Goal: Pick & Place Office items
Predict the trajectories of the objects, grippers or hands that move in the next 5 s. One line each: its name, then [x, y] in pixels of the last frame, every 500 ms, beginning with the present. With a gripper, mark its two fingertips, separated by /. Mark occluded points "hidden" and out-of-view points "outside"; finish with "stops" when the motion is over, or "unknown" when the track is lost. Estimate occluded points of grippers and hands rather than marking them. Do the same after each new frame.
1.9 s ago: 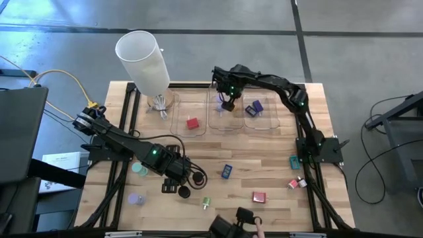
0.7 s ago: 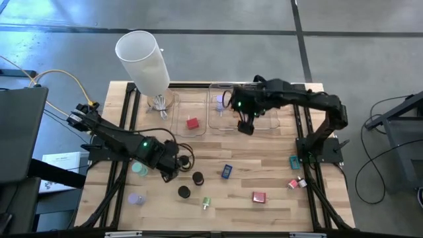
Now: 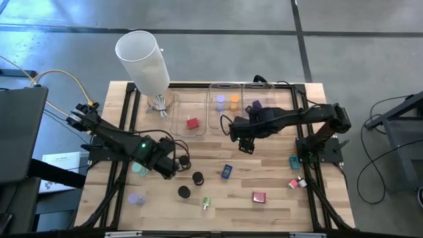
robot's left gripper: [159, 152]/[167, 162] [151, 147]/[162, 157] [151, 143]/[161, 154] [136, 133]/[149, 140] [141, 137]/[154, 142] [144, 143]/[157, 148] [148, 148]/[161, 153] [148, 152]/[161, 156] [149, 154]/[162, 158] stops
robot's right gripper: [244, 139]/[250, 121] [241, 147]/[247, 129] [240, 151]/[245, 133] [239, 158]/[244, 139] [237, 159]/[242, 140] [238, 159]/[241, 140] [239, 165]/[242, 145] stops

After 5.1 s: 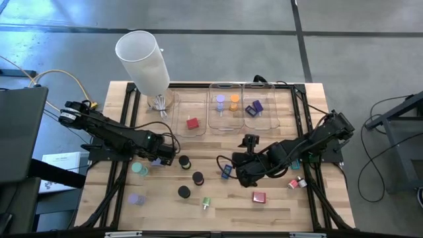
light blue block: [157, 160] [157, 160] [157, 160] [157, 158] [163, 149] [177, 132] [192, 112] stops
robot's left gripper: [151, 156]/[163, 161] [152, 155]/[164, 160] [152, 157]/[161, 161] [156, 155]/[163, 159] [164, 147]/[170, 151] [181, 123]/[185, 128] [192, 108]/[197, 113] [189, 103]/[194, 108] [190, 105]/[195, 110] stops
robot's right gripper: [237, 167]/[239, 147] [237, 167]/[239, 147] [239, 167]/[240, 148] [239, 167]/[239, 148] [239, 169]/[240, 150] [241, 176]/[241, 156] [242, 180]/[243, 160] [242, 180]/[244, 160] [242, 176]/[244, 157] stops

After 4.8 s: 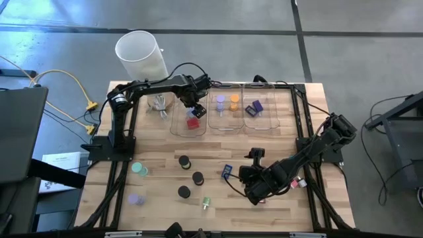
robot's left gripper: [191, 105]/[197, 112] [189, 104]/[195, 112] [179, 117]/[185, 127] [167, 142]/[170, 154] [165, 153]/[165, 166] [167, 152]/[167, 165] [169, 151]/[169, 163] stops
robot's right gripper: [243, 175]/[245, 157] [243, 174]/[245, 156] [244, 170]/[251, 152] [262, 161]/[276, 148] [272, 172]/[287, 160] [273, 179]/[289, 169] [274, 188]/[287, 174] [276, 197]/[291, 185] [278, 197]/[296, 190] [286, 183]/[304, 177] [285, 174]/[302, 168]

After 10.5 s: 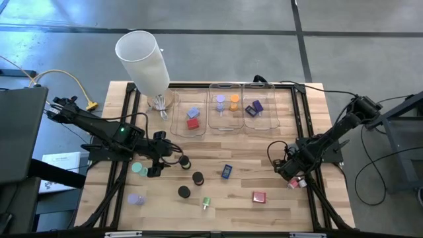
teal rectangular block: hidden hidden hidden hidden hidden hidden [289, 162] [288, 160] [288, 159] [288, 157] [274, 135]
robot's right gripper: [284, 170]/[292, 170] [283, 170]/[291, 169] [282, 171]/[291, 169] [280, 168]/[291, 169] [279, 163]/[290, 168] [279, 161]/[290, 167] [284, 157]/[295, 162] [284, 157]/[295, 162] [286, 159]/[291, 161] [286, 160]/[291, 161] [263, 144]/[267, 143]

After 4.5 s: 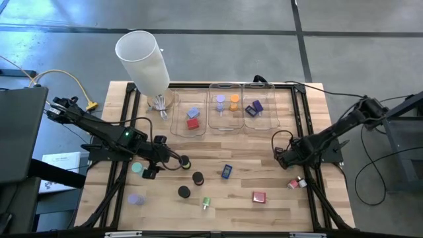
teal rectangular block: [288, 157] [274, 135] [260, 113] hidden hidden [257, 116] hidden [256, 122] stops
robot's left gripper: [169, 157]/[165, 169] [176, 159]/[173, 171] [186, 154]/[183, 167] stops
robot's right gripper: [286, 160]/[291, 161] [263, 144]/[267, 143] [256, 114]/[260, 112] [258, 101]/[262, 98] [256, 109]/[259, 106] [264, 118]/[267, 115] [259, 120]/[262, 116] [257, 123]/[260, 120] [255, 125]/[258, 121] [254, 124]/[258, 117] [256, 102]/[262, 95]

